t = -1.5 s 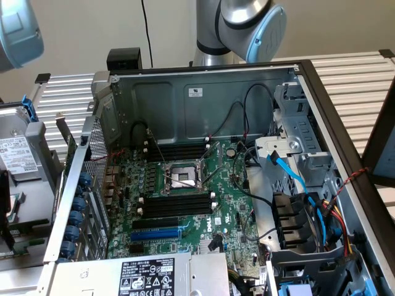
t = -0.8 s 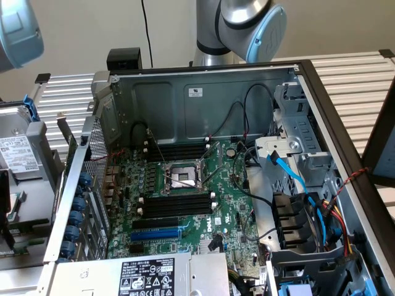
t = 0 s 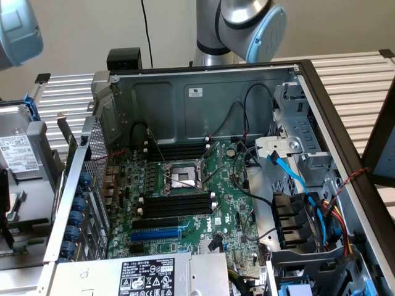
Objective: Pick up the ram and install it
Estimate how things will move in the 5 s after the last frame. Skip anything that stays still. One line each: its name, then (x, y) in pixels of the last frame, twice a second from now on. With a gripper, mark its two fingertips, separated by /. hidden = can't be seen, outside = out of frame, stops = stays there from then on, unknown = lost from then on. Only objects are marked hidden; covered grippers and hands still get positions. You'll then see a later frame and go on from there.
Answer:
green RAM stick: (10, 250) (10, 250) (10, 250) (10, 250) (10, 250) (10, 249) (9, 246) (7, 243) (5, 239) (3, 235) (1, 231)
black robot gripper: (10, 246)/(11, 244) (10, 246)/(11, 244) (10, 247)/(11, 245) (11, 248)/(11, 245) (11, 248)/(11, 245) (9, 245)/(10, 243) (7, 243)/(8, 241) (5, 240)/(5, 238) (2, 237)/(3, 234) (1, 234)/(1, 232) outside

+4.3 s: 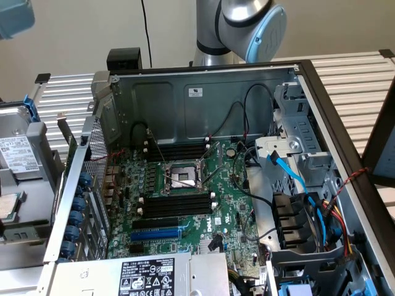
green RAM stick: (3, 237) (2, 232) (1, 229) (1, 225) (1, 219) (1, 211) (1, 202) (1, 192) (1, 183) (1, 174) (1, 163)

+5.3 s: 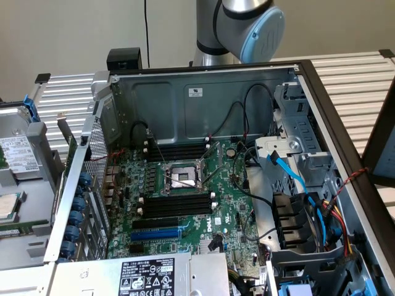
green RAM stick: (1, 157) (1, 152) hidden hidden hidden hidden hidden hidden hidden hidden (1, 117)

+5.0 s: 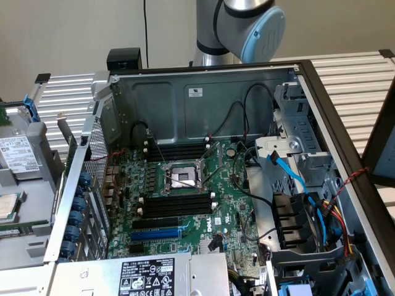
green RAM stick: (1, 117) (1, 114) (1, 111) (1, 109) (1, 107) (1, 104) (2, 102) (4, 102) (11, 101) (21, 100) (32, 98)
black robot gripper: outside outside outside outside outside (0, 99)/(1, 95) (0, 99)/(1, 95) (2, 99)/(3, 95) (9, 98)/(11, 94) (19, 97)/(21, 94) (30, 96)/(32, 92)

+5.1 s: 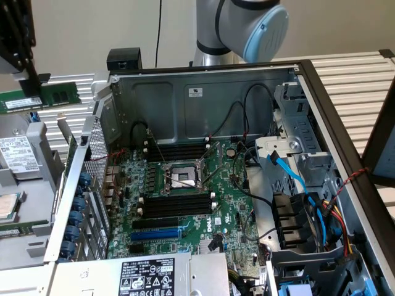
green RAM stick: (35, 98) (46, 96) (51, 95) (52, 93) (59, 92) (68, 89) (78, 87) (88, 85) (99, 83) (110, 82) (117, 81)
black robot gripper: (33, 96)/(35, 92) (44, 94)/(46, 90) (49, 92)/(51, 89) (51, 91)/(52, 87) (57, 89)/(59, 85) (67, 87)/(69, 83) (77, 85)/(79, 81) (87, 83)/(88, 79) (98, 81)/(100, 77) (110, 80)/(111, 76) (117, 79)/(118, 75)

